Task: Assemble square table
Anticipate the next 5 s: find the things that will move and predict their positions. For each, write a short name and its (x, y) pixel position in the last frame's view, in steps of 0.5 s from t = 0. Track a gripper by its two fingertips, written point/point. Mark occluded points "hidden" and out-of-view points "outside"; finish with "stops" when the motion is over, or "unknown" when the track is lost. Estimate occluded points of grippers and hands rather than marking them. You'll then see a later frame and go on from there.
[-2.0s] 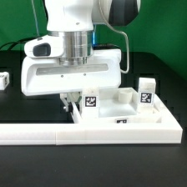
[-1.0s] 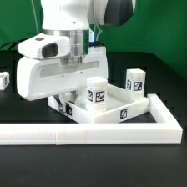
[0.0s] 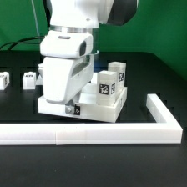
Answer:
white square tabletop with two legs: (85, 101) (92, 103) (99, 105) (105, 105) (112, 106) (108, 105) (102, 105) (93, 105) (84, 105) (70, 105) (60, 106)
gripper: (71, 112)/(72, 111) (88, 119)/(89, 118) (90, 120)/(90, 119) (104, 122)/(104, 121) (108, 122)/(108, 121) (111, 122)/(110, 121) (113, 123)/(111, 121) (111, 123)/(109, 121) (112, 120)/(109, 119) (106, 118)/(103, 117) (102, 118)/(99, 117)

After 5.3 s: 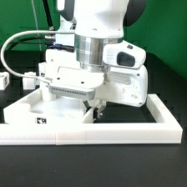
white square tabletop with two legs: (55, 107) (53, 107) (54, 108) (53, 108) (58, 109) (73, 109) (93, 108) (106, 107) (109, 108) stops
gripper: (94, 118)/(91, 117) (93, 118)/(90, 117) (94, 117)/(91, 117) (93, 117)/(90, 117) (97, 117)/(94, 117) (112, 116)/(109, 116) (134, 114)/(131, 114) (146, 112)/(143, 112) (150, 104)/(129, 100) (141, 82)/(108, 76) (106, 72)/(74, 65)

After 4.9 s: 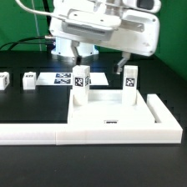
gripper: (111, 72)/(79, 65) (106, 73)/(75, 66) (88, 73)/(63, 65) (84, 72)/(65, 65) (53, 71)/(47, 65) (33, 71)/(39, 65) (31, 71)/(46, 67) (20, 72)/(44, 68) (20, 72)/(49, 70) (11, 74)/(40, 72) (10, 75)/(39, 73)

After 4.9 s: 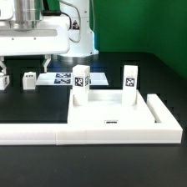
gripper: (10, 75)/(38, 73) (13, 74)/(41, 73) (9, 75)/(36, 74) (10, 76)/(37, 75) (12, 76)/(38, 75) (21, 77)/(46, 75) (24, 77)/(49, 73) (14, 72)/(39, 68) (16, 74)/(41, 70) (16, 78)/(40, 75) (18, 82)/(42, 78)

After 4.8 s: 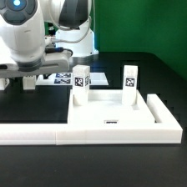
white table leg with tags: (30, 81) (32, 81) (33, 81) (35, 77) (37, 73) (39, 70) (30, 75) (31, 70) (44, 69) (58, 70) (71, 70)
gripper: (18, 81)/(42, 78) (24, 82)/(39, 80) (26, 82)/(37, 80) (37, 64)/(48, 61) (35, 70)/(46, 66) (32, 71)/(44, 67) (22, 74)/(34, 71) (22, 69)/(36, 66) (36, 66)/(50, 64) (46, 67)/(61, 65) (75, 64)/(90, 61)

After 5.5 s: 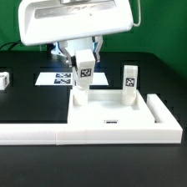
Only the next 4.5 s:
white square tabletop with two legs: (109, 108) (109, 108) (109, 108) (109, 108) (109, 108) (109, 108) (109, 108) (108, 107) (108, 107) (115, 107)
white table leg with tags: (85, 69) (103, 77) (108, 80) (119, 79) (126, 80) (132, 83) (139, 86) (140, 90) (141, 95) (148, 94)
gripper: (75, 66)/(90, 63) (103, 74)/(118, 71) (93, 74)/(108, 73) (110, 75)/(125, 73) (116, 75)/(132, 73) (125, 79)/(140, 77) (131, 80)/(146, 78) (131, 85)/(146, 83) (133, 90)/(148, 87) (141, 89)/(156, 87)

